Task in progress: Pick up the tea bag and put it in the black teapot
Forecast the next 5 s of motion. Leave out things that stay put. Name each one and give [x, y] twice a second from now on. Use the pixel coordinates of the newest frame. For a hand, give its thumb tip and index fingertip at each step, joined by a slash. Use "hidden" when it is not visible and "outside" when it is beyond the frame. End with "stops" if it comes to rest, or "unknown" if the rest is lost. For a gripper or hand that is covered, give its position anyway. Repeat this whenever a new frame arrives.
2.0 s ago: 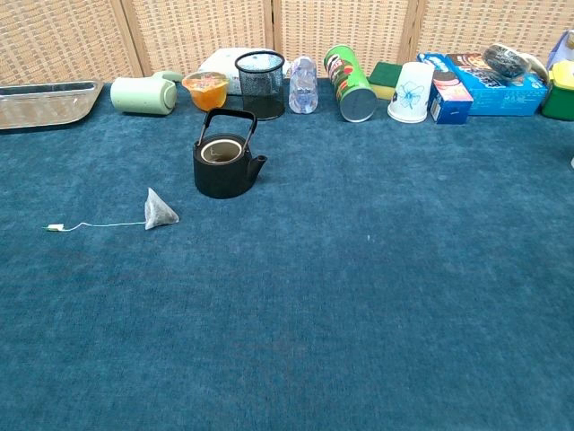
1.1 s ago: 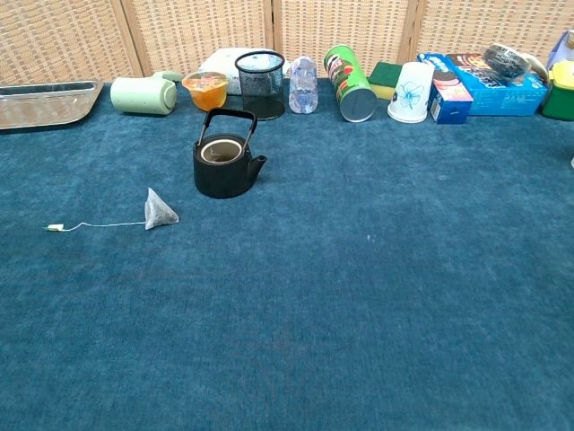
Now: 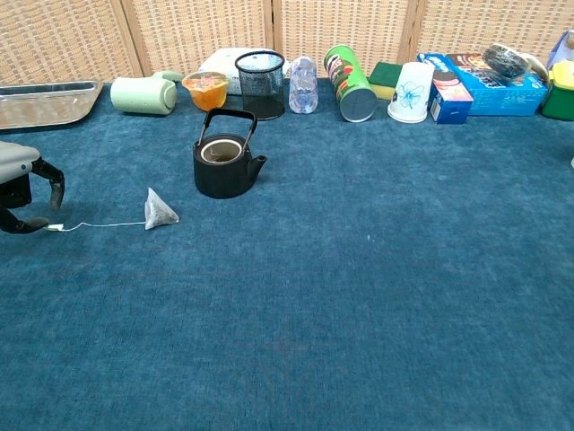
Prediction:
white pyramid tea bag: [159, 212] [159, 212] [159, 212] [159, 212] [159, 212] [159, 212] [159, 211] [88, 194] [146, 154] [175, 141] [189, 143]
five-fingered robot hand: [47, 222]/[55, 209] [49, 228]/[56, 217] [53, 231]/[56, 225] [54, 231]/[54, 227] [53, 228]/[54, 224] [52, 223]/[54, 220] [42, 189]/[45, 186] [41, 105]/[44, 103] [61, 45]/[63, 43] [109, 24]/[111, 20] [152, 22]/[154, 19]

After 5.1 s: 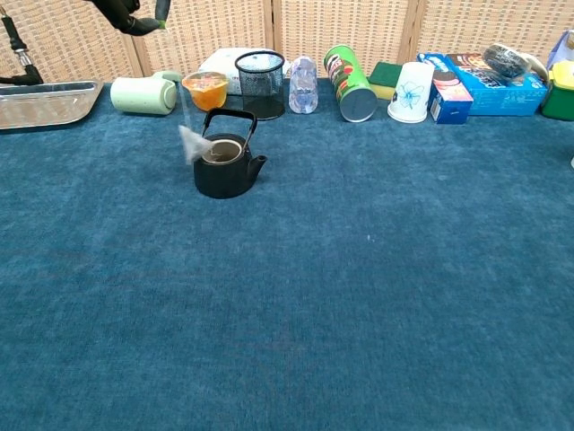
white pyramid tea bag: [193, 145] [185, 133] [206, 138] [222, 140] [218, 144] stops
five-fingered robot hand: [159, 23]/[161, 21] [164, 20]/[167, 17] [181, 19]/[183, 16] [189, 31]/[192, 27] [185, 45]/[187, 42] [177, 48]/[178, 46] [171, 66]/[174, 64] [143, 101]/[145, 97] [120, 127]/[141, 92] [138, 128]/[161, 92] [164, 109]/[177, 107]

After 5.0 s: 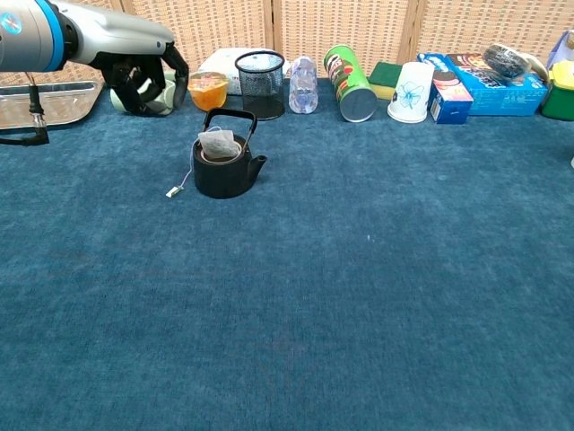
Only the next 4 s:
white pyramid tea bag: [218, 144] [218, 144] [218, 144] [218, 144] [218, 149] [217, 154] stops
five-fingered robot hand: [164, 109]/[177, 107] [154, 116]/[170, 114] [167, 130]/[210, 95] [170, 152]/[205, 128] [183, 166]/[217, 145] [179, 167]/[212, 147] [171, 140]/[206, 118] [111, 111]/[150, 79] outside

